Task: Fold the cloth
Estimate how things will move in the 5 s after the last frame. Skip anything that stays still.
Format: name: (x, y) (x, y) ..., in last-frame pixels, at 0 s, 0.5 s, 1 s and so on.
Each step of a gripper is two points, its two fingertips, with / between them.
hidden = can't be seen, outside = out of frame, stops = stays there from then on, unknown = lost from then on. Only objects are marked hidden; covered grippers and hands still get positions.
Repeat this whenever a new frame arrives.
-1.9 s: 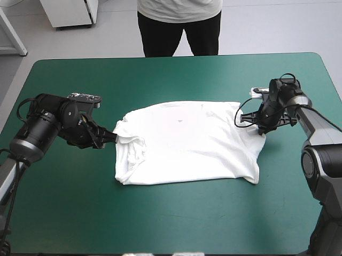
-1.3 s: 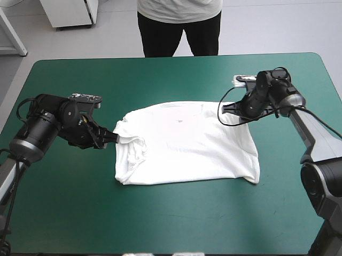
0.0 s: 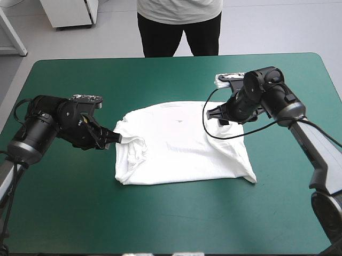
white cloth: (184, 143) (184, 143) (184, 143) (184, 143) (184, 143) (184, 143) (183, 141) (180, 130) (178, 120) (179, 117) (180, 116)
left gripper: (114, 139)/(107, 148) (122, 166)/(108, 171) (130, 184)/(113, 186) (126, 182)/(119, 184) (125, 181)/(121, 183) (125, 181)/(121, 183) (124, 177)/(120, 179) (122, 149)/(119, 150) (125, 122)/(122, 124) (133, 112)/(130, 113) (140, 112)/(136, 112)
right gripper: (220, 126)/(239, 124) (248, 156)/(270, 156) (255, 162)/(278, 163) (255, 162)/(277, 163) (247, 170)/(269, 170) (240, 175)/(255, 176) (242, 171)/(246, 172) (240, 143)/(244, 143) (238, 119)/(241, 120) (233, 109)/(236, 110) (227, 104)/(238, 105)

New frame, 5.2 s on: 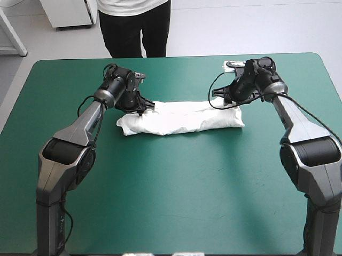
white cloth: (180, 117) (180, 116) (180, 116) (180, 116) (180, 116) (178, 116) (177, 114) (176, 111) (175, 109) (167, 110) (157, 116)
left gripper: (142, 113)/(138, 114) (136, 92)/(123, 93) (180, 109)/(167, 110) (185, 121)/(181, 123) (185, 121)/(181, 123) (185, 121)/(181, 123) (180, 121)/(176, 123) (172, 122)/(168, 123) (164, 122)/(160, 124) (122, 151)/(117, 153) (104, 161)/(101, 163)
right gripper: (225, 104)/(240, 105) (236, 91)/(253, 92) (252, 88)/(267, 89) (259, 85)/(271, 89) (235, 106)/(249, 111) (225, 116)/(233, 119) (222, 112)/(224, 114) (217, 105)/(220, 107) (213, 98)/(216, 100) (193, 98)/(196, 100) (158, 110)/(161, 112)

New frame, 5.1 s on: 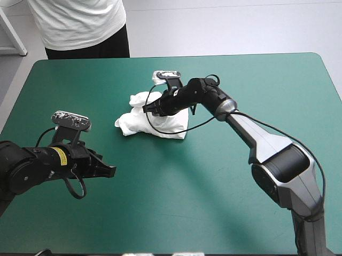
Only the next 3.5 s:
white cloth: (156, 117) (154, 118) (153, 118) (153, 118) (152, 118) (180, 121) (240, 135) (275, 149)
left gripper: (103, 161)/(99, 163) (108, 163)/(105, 165) (108, 163)/(106, 165) (108, 163)/(106, 165) (108, 163)/(106, 165) (113, 165)/(110, 168) stops
right gripper: (152, 113)/(155, 115) (140, 113)/(152, 115) (167, 117)/(181, 115) (178, 124)/(191, 122) (177, 126)/(180, 126) (206, 130)/(209, 131) (266, 151)/(269, 153) (301, 170)/(304, 172)

